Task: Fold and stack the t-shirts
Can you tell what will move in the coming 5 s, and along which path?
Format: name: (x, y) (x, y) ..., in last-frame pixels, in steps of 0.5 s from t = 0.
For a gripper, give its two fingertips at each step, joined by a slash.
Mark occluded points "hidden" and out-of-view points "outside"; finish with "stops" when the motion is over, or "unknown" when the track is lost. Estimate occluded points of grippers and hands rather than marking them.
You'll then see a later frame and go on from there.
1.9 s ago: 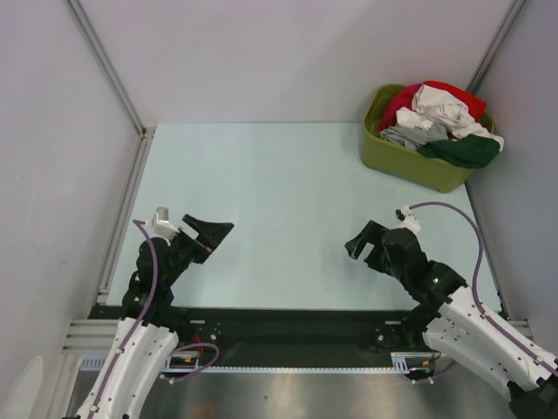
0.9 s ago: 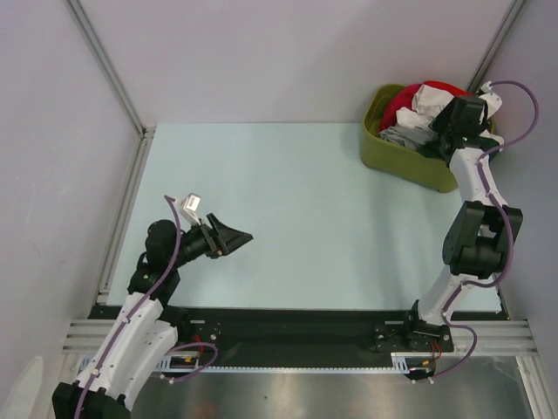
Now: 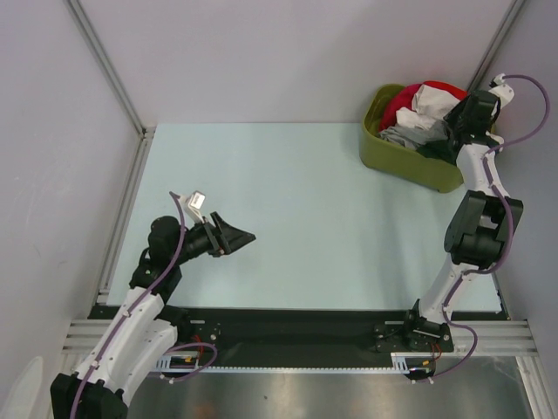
cream t-shirt with green sleeves: (454, 127) (459, 114) (469, 108) (480, 113) (428, 107) (336, 170) (295, 245) stops
robot's left gripper: (244, 237)/(254, 235) (244, 237)/(254, 235) (244, 239)/(253, 238) (243, 240)/(253, 236) (235, 223)/(246, 221) (187, 216)/(206, 210) (203, 227)/(220, 219) (228, 261)/(241, 251) (220, 247)/(233, 237) (230, 244)/(240, 237) (236, 232)/(239, 230)
robot's right gripper: (455, 111)/(464, 118) (467, 84)/(467, 84) outside outside outside (301, 105)/(301, 105) (275, 259)/(291, 254) (324, 273)/(342, 274) (330, 284)/(342, 286) (328, 285)/(339, 286) (323, 284)/(334, 286)

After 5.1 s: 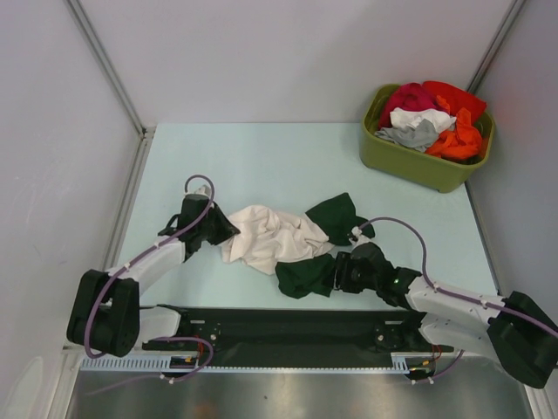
cream t-shirt with green sleeves: (295, 244) (291, 241) (281, 216) (275, 250) (275, 228) (275, 211) stops
robot's left gripper: (238, 231)/(238, 231) (218, 205)/(218, 205) (150, 180)/(150, 180) (86, 183)/(86, 183) (167, 156)/(167, 156) (159, 150)/(159, 150) (141, 153)/(157, 141) (166, 229)/(178, 216) (176, 266)/(181, 256) (177, 278)/(181, 267) (181, 285)/(184, 275)
robot's right gripper: (323, 283)/(332, 285) (341, 268)/(341, 268) (454, 178)/(454, 178) (490, 118)/(490, 118) (333, 110)/(333, 110) (305, 106)/(305, 106) (298, 111)/(316, 112) (315, 155)/(336, 160) (346, 235)/(357, 239) (347, 251)/(359, 255) (353, 253)/(366, 259)

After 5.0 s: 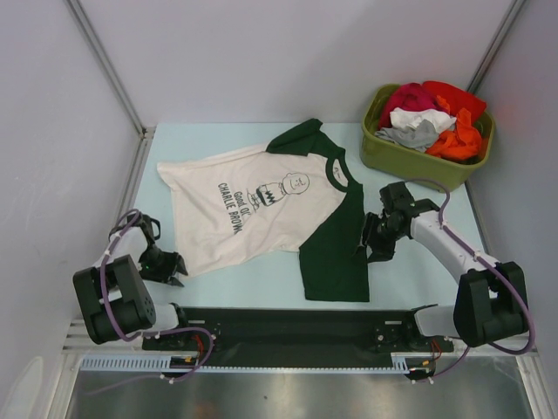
cream t-shirt with green sleeves: (275, 211) (275, 211) (275, 211) (278, 218) (276, 228) stops
robot's left gripper: (181, 285)/(184, 276) (181, 279)/(181, 279) (179, 277)/(179, 277) (174, 276)/(174, 276) (166, 288)/(166, 288) (160, 298)/(163, 288) (159, 252)/(166, 237) (156, 182)/(162, 175) (152, 172)/(157, 165) (158, 180)/(164, 174) (164, 185)/(170, 179)
robot's right gripper: (354, 254)/(367, 260) (358, 269)/(371, 275) (365, 280)/(365, 280) (382, 281)/(382, 281) (382, 290)/(382, 290) (382, 292)/(382, 292) (358, 232)/(381, 237) (329, 158)/(333, 159) (319, 132)/(328, 134) (327, 132)/(335, 135) (319, 147)/(330, 151)

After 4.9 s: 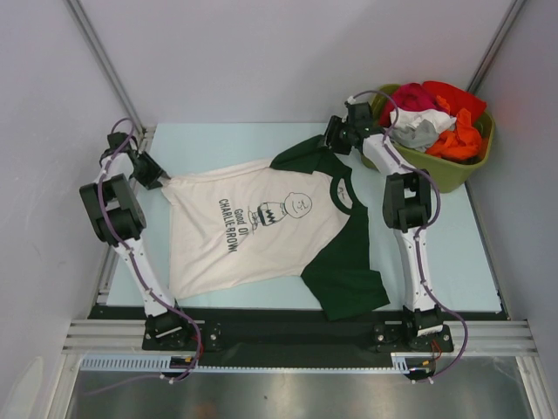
robot's right gripper: (319, 146)/(330, 150) (318, 139)/(329, 143) (311, 141)/(314, 142) (294, 146)/(295, 147) (292, 153)/(303, 157) (325, 178)/(332, 178) (311, 191)/(320, 186) (311, 187)/(318, 182) (315, 176)/(315, 176) (332, 169)/(332, 169) (334, 167)/(334, 167)

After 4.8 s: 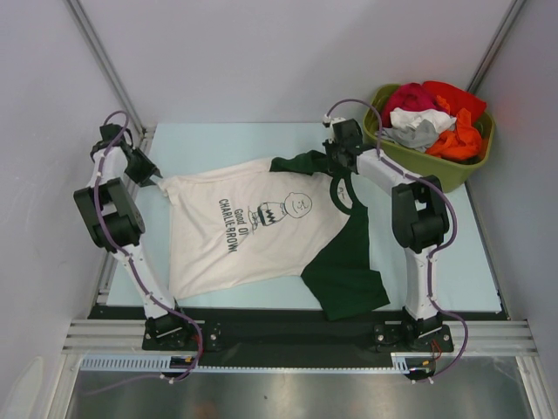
robot's left gripper: (155, 183)/(161, 177) (159, 191)/(165, 185) (164, 190)/(168, 186) (167, 189)/(168, 188) (165, 182)/(165, 182) (160, 180)/(167, 172) (158, 187)/(165, 182) (160, 184)/(167, 178) (165, 183)/(171, 179) (168, 186)/(172, 183) (171, 175)/(171, 175)

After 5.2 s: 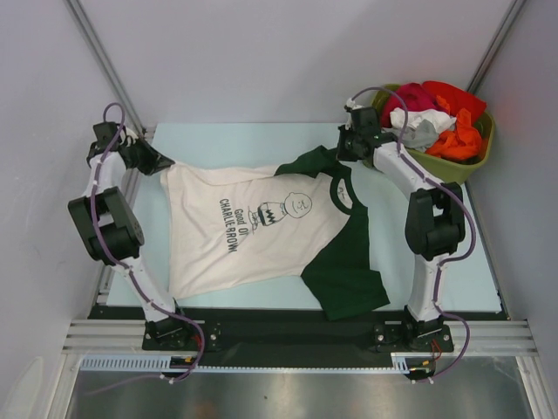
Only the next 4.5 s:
cream t-shirt with green sleeves: (274, 230) (281, 238) (282, 240) (282, 240) (282, 240) (282, 240) (282, 240) (282, 238) (278, 232) (276, 226)
robot's left gripper: (174, 163)/(174, 163) (197, 203)/(197, 203) (201, 257)/(207, 243) (200, 248)/(205, 238) (208, 237)/(220, 235) (203, 247)/(216, 246) (207, 251)/(217, 250) (206, 247)/(206, 247) (175, 207)/(175, 207) (156, 178)/(156, 178)
robot's right gripper: (336, 157)/(336, 157) (355, 161)/(355, 161) (354, 166)/(354, 166) (353, 166)/(353, 166) (349, 168)/(349, 168) (348, 170)/(348, 170) (348, 169)/(348, 169) (349, 167)/(349, 167) (357, 132)/(357, 132) (353, 122)/(353, 122)

